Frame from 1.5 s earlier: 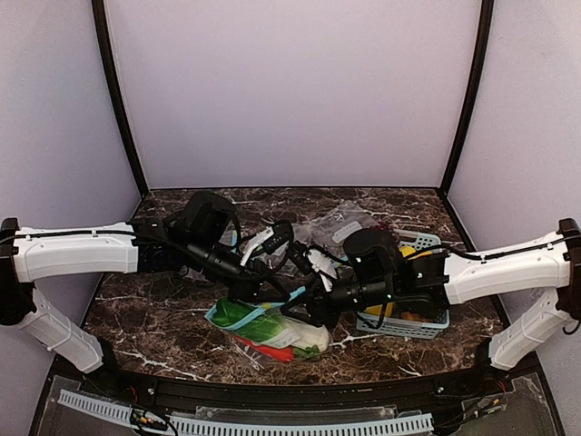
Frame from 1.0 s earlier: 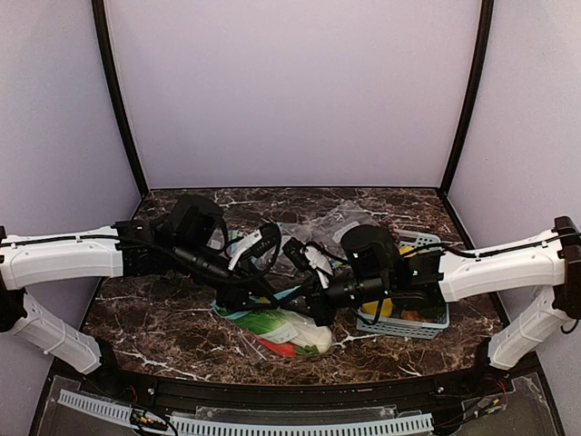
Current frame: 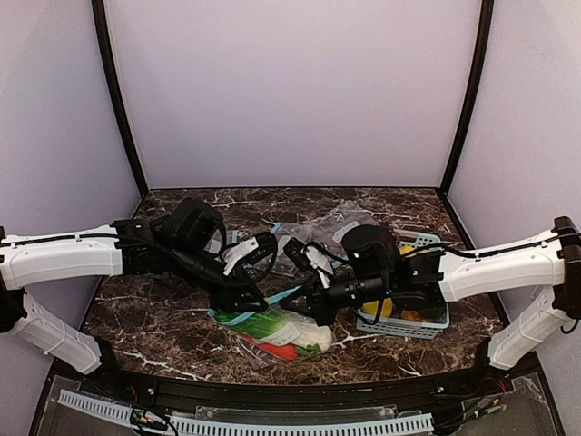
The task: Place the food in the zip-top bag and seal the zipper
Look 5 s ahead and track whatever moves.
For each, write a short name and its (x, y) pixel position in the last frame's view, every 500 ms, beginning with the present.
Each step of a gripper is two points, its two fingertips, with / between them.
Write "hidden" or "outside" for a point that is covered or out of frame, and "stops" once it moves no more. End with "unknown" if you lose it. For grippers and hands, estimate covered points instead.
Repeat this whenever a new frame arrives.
clear zip-top bag with blue zipper: (274, 328) (275, 324) (277, 319) (277, 315) (274, 311) (274, 311) (271, 320) (273, 328) (274, 334) (274, 339) (276, 344)
green and white bok choy: (276, 329) (278, 325) (279, 322) (280, 318) (276, 314) (274, 314) (271, 325) (273, 331) (275, 334) (274, 339) (275, 344)
red-orange carrot: (272, 347) (276, 344) (280, 341) (281, 337) (276, 332) (275, 332) (273, 343) (273, 350) (272, 354) (269, 359) (270, 364)
robot's left gripper: (264, 301)/(266, 307) (266, 304)/(266, 306) (262, 299)/(262, 300) (256, 299)/(257, 300) (250, 296)/(250, 298) (244, 297)/(245, 299) (240, 316)/(241, 317) (249, 314)/(249, 315) (253, 315)/(253, 317) (253, 318)/(253, 320) (254, 321)/(253, 323)
robot's right gripper: (281, 304)/(282, 304) (284, 302)/(284, 302) (291, 290)/(291, 290) (292, 286)/(292, 286) (292, 281)/(293, 281) (294, 280)/(294, 279) (299, 283)/(307, 274) (287, 267)/(297, 248) (271, 303)/(276, 287) (266, 312)/(268, 300) (272, 320)/(275, 307)

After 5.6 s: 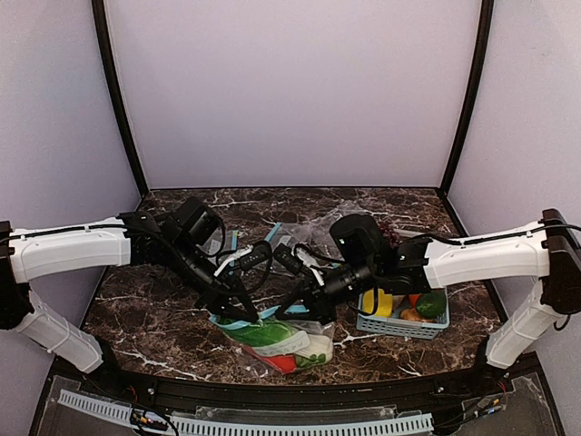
clear zip-top bag with blue zipper: (279, 339) (291, 330) (299, 329) (304, 328) (312, 330) (317, 332) (314, 318) (302, 307) (303, 301) stops
green and white bok choy: (278, 340) (291, 328) (298, 326) (303, 325) (310, 327) (314, 331) (313, 318) (302, 305) (302, 299) stops
red-orange carrot: (274, 359) (287, 349) (292, 346) (297, 345) (303, 348) (306, 351) (304, 335) (292, 323) (287, 311) stops
robot's left gripper: (256, 317)/(256, 318) (260, 304)/(260, 306) (262, 302)/(262, 303) (264, 300)/(264, 301) (260, 303)/(260, 305) (254, 306)/(254, 308) (251, 284)/(257, 295) (225, 236)/(245, 242) (218, 221)/(240, 219) (189, 220)/(213, 214) (135, 222)/(162, 214)
robot's right gripper: (278, 315)/(278, 315) (293, 302)/(293, 302) (301, 300)/(301, 300) (309, 299)/(309, 298) (317, 300)/(317, 300) (323, 301)/(323, 301) (317, 298)/(318, 298) (290, 284)/(291, 284) (291, 256)/(311, 252) (333, 217)/(361, 215) (413, 201)/(442, 208)

